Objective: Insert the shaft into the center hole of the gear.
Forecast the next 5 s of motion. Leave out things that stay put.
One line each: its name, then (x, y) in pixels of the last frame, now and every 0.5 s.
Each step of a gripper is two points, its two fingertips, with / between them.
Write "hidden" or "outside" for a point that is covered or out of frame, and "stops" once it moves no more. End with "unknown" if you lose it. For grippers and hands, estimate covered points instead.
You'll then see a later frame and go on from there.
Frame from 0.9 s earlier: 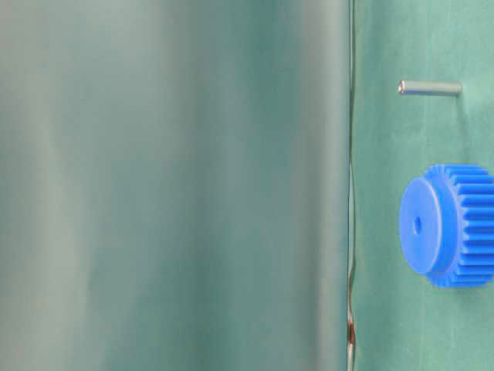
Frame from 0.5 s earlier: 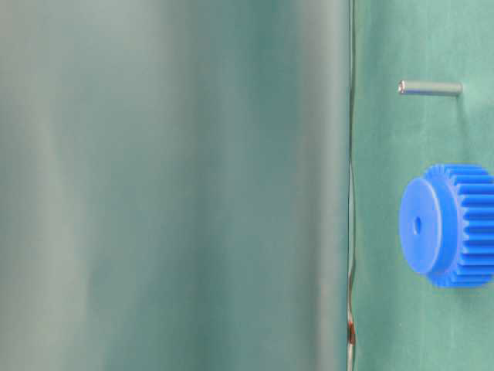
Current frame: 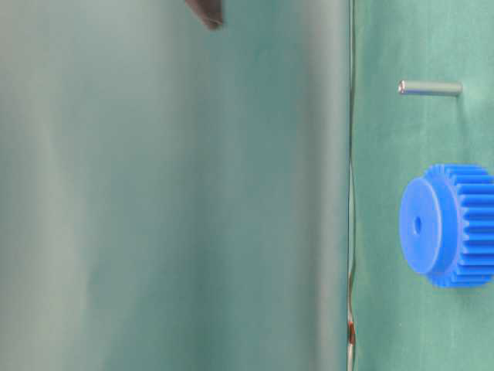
silver metal shaft: (430, 88) (430, 88) (430, 88) (421, 88) (373, 89) (320, 103) (339, 151) (358, 198) (375, 217) (380, 219) (383, 222)
black robot gripper: (215, 28)/(218, 22) (344, 84)/(325, 82) (425, 102)/(401, 95) (408, 100)/(399, 98) (358, 101)/(351, 99) (303, 116)/(298, 114) (323, 164)/(318, 161) (342, 213)/(338, 208) (361, 233)/(356, 227) (367, 236)/(362, 230) (369, 240)/(365, 234)

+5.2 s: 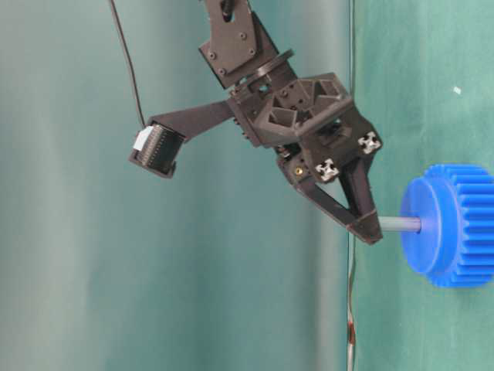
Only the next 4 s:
silver metal shaft: (390, 223) (390, 224) (431, 226) stops
black robot gripper: (376, 241)/(371, 235) (376, 242)/(371, 236) (415, 242)/(409, 236) (420, 247)/(405, 233) (425, 252)/(401, 231) (357, 246)/(339, 226) (271, 206)/(264, 191) (210, 118)/(206, 107) (176, 56)/(174, 48)

